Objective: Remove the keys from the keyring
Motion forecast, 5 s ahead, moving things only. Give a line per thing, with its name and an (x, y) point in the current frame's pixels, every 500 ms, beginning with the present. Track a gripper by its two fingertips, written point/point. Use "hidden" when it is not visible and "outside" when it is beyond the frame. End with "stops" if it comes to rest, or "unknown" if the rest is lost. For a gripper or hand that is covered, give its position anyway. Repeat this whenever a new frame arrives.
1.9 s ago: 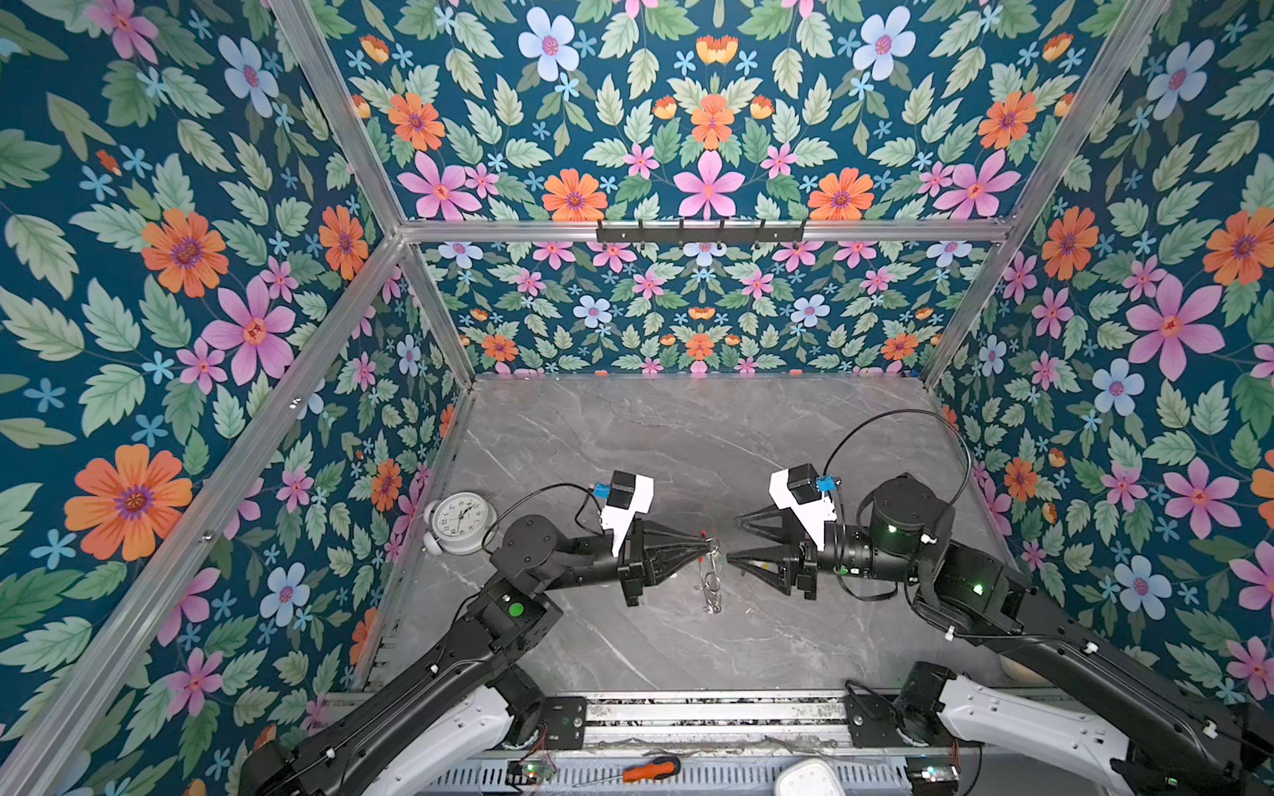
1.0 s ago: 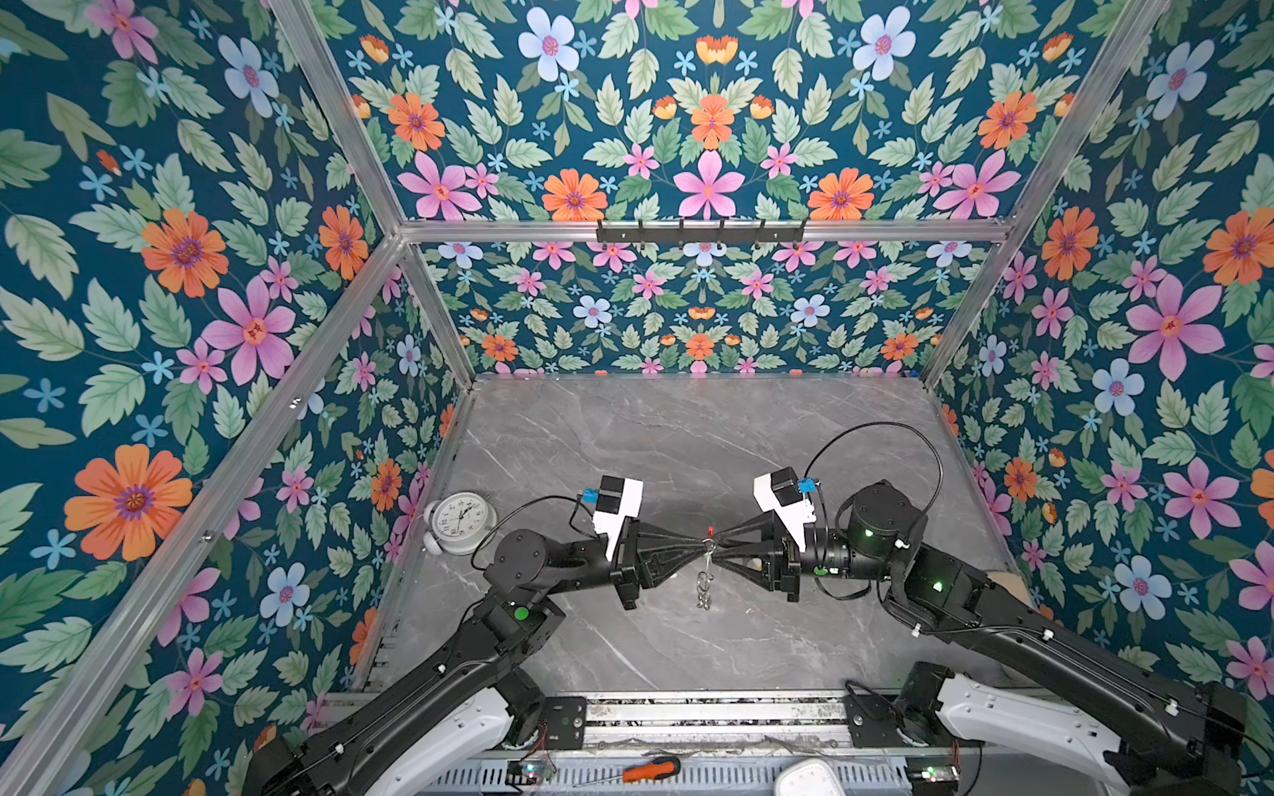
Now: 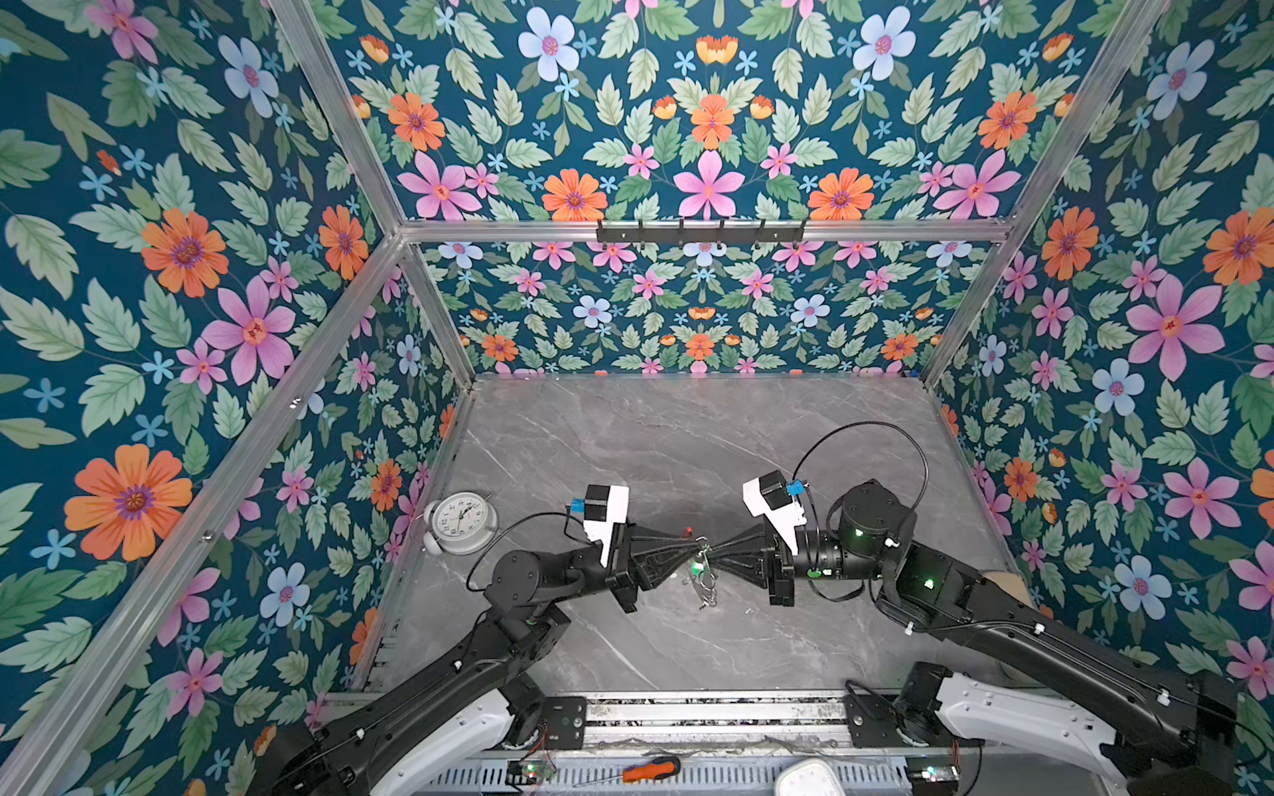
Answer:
key with green tag: (695, 573) (691, 579) (691, 577) (699, 579) (699, 583) (701, 581) (701, 581) (714, 574) (724, 575) stops
robot's left gripper: (698, 543)/(698, 544) (699, 545)/(699, 545) (696, 548)/(696, 549) (695, 554)/(695, 554) (695, 558)/(695, 559) (696, 557)/(696, 558) (697, 556)/(697, 557) (707, 536)/(707, 551) (718, 543)/(719, 558) stops
robot's right gripper: (706, 559)/(706, 557) (701, 562)/(701, 560) (730, 564)/(732, 539) (710, 558)/(709, 540) (708, 564)/(707, 545) (706, 561)/(706, 552) (707, 558)/(707, 557) (723, 550)/(723, 549) stops

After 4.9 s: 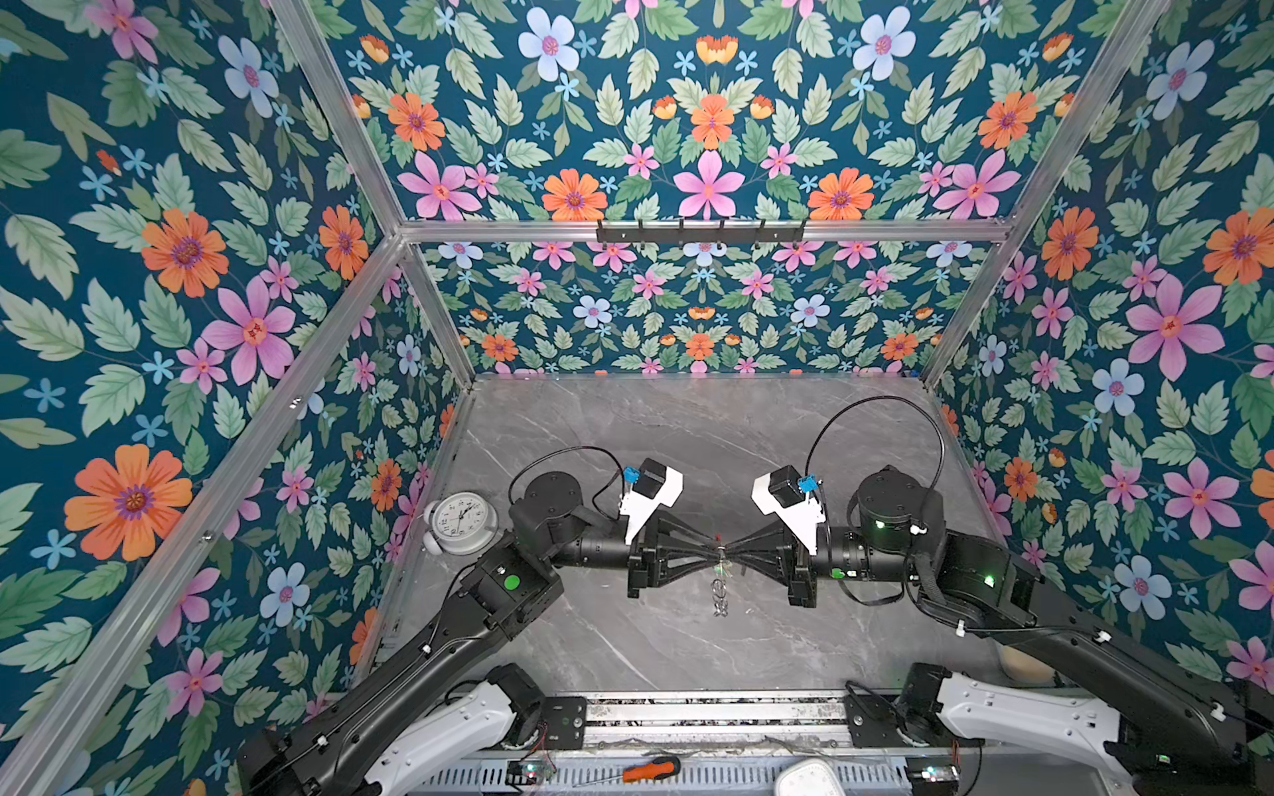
large metal keyring with red grip: (721, 573) (720, 576) (715, 579) (709, 577) (709, 574) (708, 571) (702, 568) (690, 567) (679, 562) stops
key with green tag: (725, 575) (725, 576) (719, 576) (714, 573) (712, 571) (710, 570) (709, 573) (704, 576) (693, 577) (685, 577) (683, 578)
robot's left gripper: (720, 550)/(720, 561) (722, 556)/(722, 558) (718, 557)/(718, 558) (711, 552)/(711, 553) (711, 550)/(711, 550) (711, 549)/(711, 549) (705, 542)/(705, 542) (705, 541)/(705, 541) (706, 541)/(706, 541) (697, 543)/(697, 543) (686, 541)/(686, 542)
robot's right gripper: (727, 551)/(727, 550) (725, 553)/(725, 552) (723, 554)/(725, 547) (731, 567)/(739, 534) (720, 578)/(725, 548) (713, 560)/(715, 554) (712, 559)/(712, 557) (704, 567)/(704, 565) (694, 565)/(694, 563) (685, 566)/(685, 565) (674, 566)/(674, 565)

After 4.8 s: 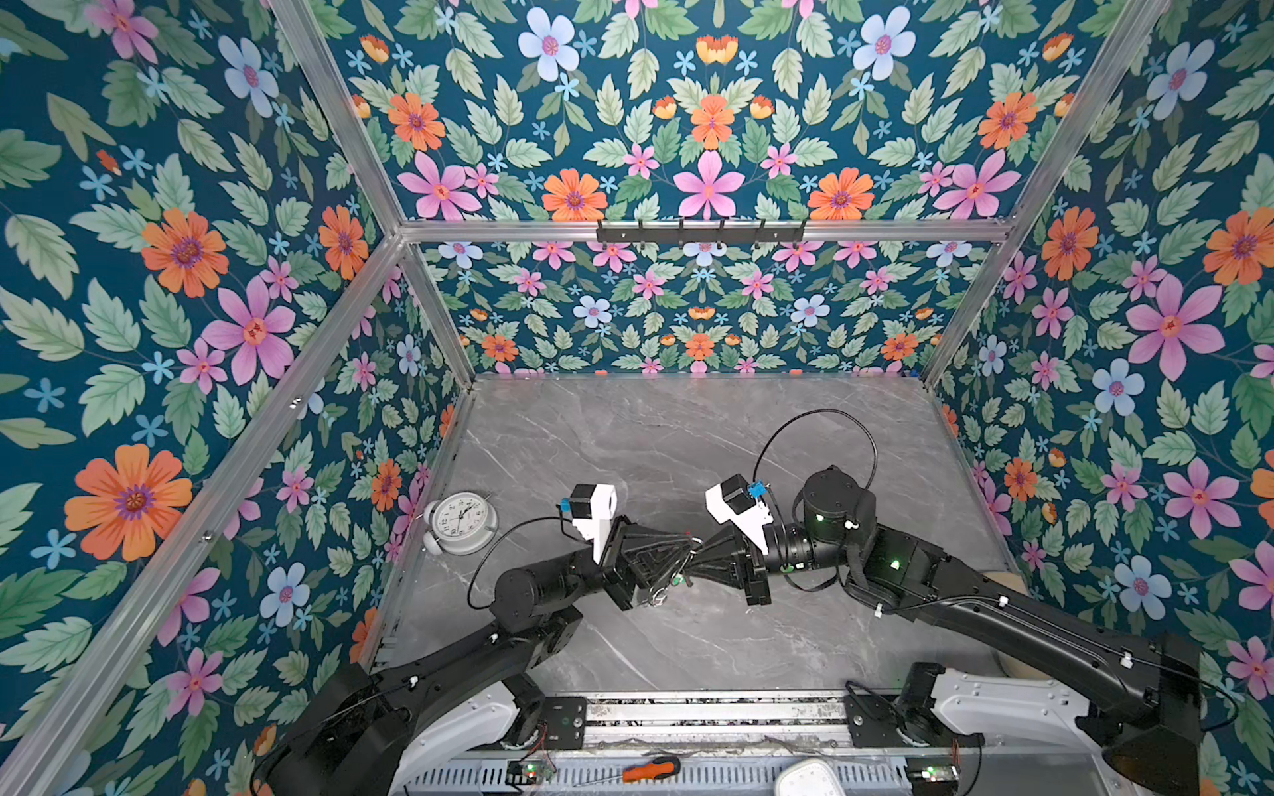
large metal keyring with red grip: (671, 567) (678, 569) (685, 570) (689, 570) (691, 567) (692, 565) (694, 563) (698, 563) (702, 563) (722, 570) (721, 571)
key with green tag: (681, 577) (687, 579) (693, 580) (696, 580) (696, 577) (695, 575) (697, 573) (701, 572) (706, 571) (727, 576) (729, 579)
robot's left gripper: (691, 542)/(691, 542) (682, 541)/(682, 542) (685, 543)/(685, 544) (690, 543)/(690, 544) (693, 538)/(693, 538) (694, 536)/(694, 536) (690, 530)/(690, 531) (689, 529)/(689, 529) (683, 517)/(687, 537) (702, 530)/(706, 549) (717, 547)/(718, 561)
robot's right gripper: (678, 567)/(678, 566) (674, 564)/(674, 562) (691, 566)/(691, 565) (707, 575)/(707, 573) (706, 589)/(706, 571) (717, 562)/(720, 531) (698, 542)/(701, 522) (692, 536)/(693, 532) (702, 539)/(702, 538) (726, 549)/(726, 548) (725, 557)/(725, 556)

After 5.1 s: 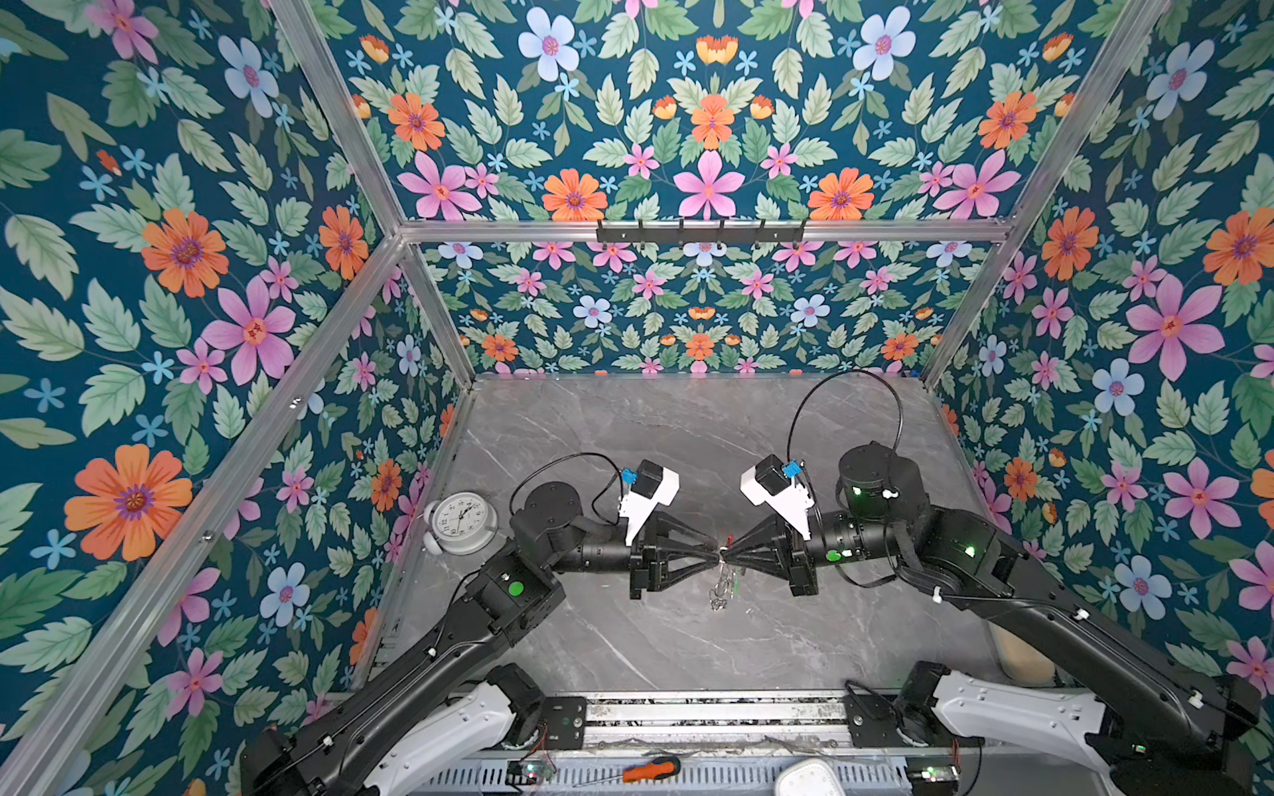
large metal keyring with red grip: (721, 571) (719, 572) (713, 572) (703, 565) (695, 556) (682, 547) (667, 543) (667, 599) stops
key with green tag: (729, 579) (727, 580) (724, 609) (728, 579) (731, 563) hidden (731, 563) stops
robot's left gripper: (718, 547)/(719, 561) (720, 553)/(720, 557) (710, 551)/(710, 552) (696, 541)/(696, 542) (693, 536)/(693, 536) (684, 521)/(684, 522) (655, 489)/(681, 518) (634, 482)/(665, 516) (627, 483)/(661, 513) (596, 468)/(646, 472) (510, 465)/(561, 450)
robot's right gripper: (724, 557)/(725, 556) (721, 554)/(722, 553) (725, 557)/(728, 535) (729, 551)/(733, 525) (712, 558)/(720, 530) (676, 544)/(685, 530) (673, 530)/(674, 529) (664, 569)/(665, 568) (671, 545)/(701, 527) (718, 513)/(759, 496) (752, 494)/(801, 487)

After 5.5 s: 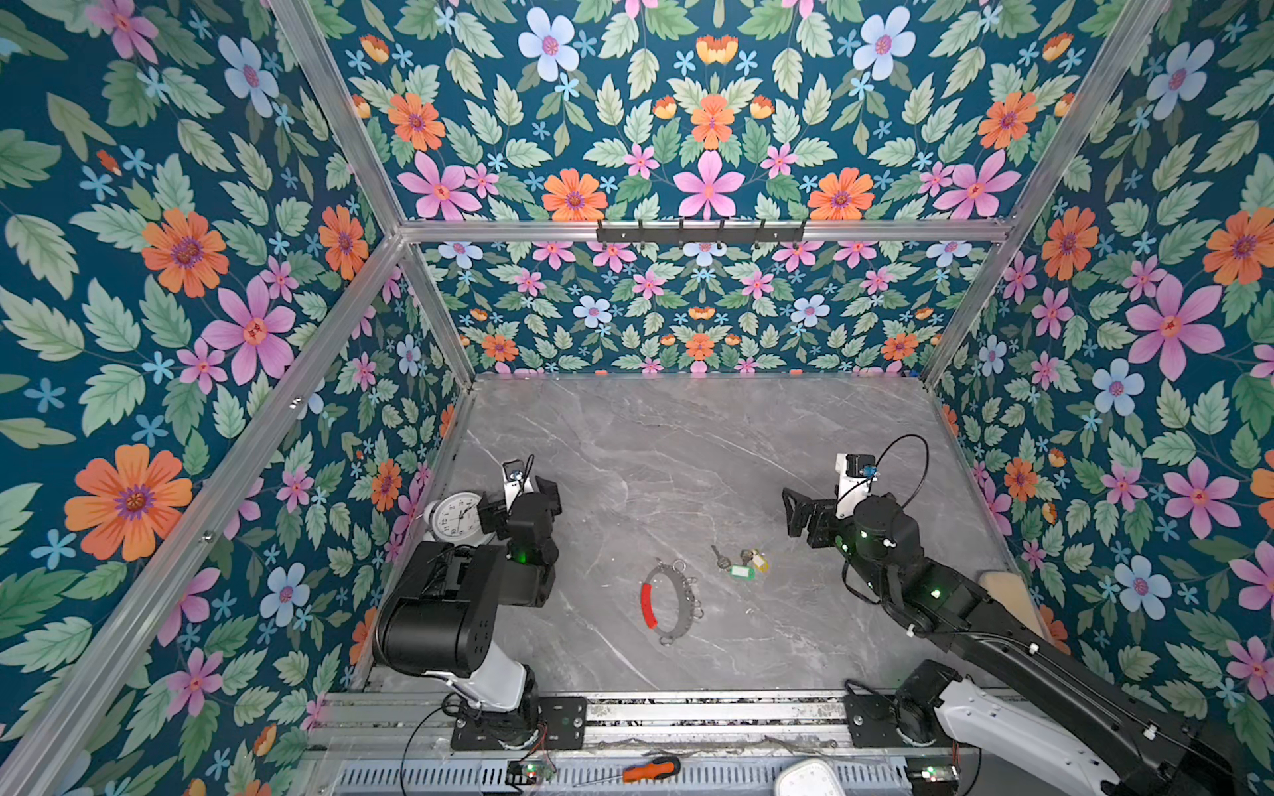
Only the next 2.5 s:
robot's right gripper: (785, 493)/(834, 490) (833, 477)/(885, 481) (860, 492)/(911, 500) stops

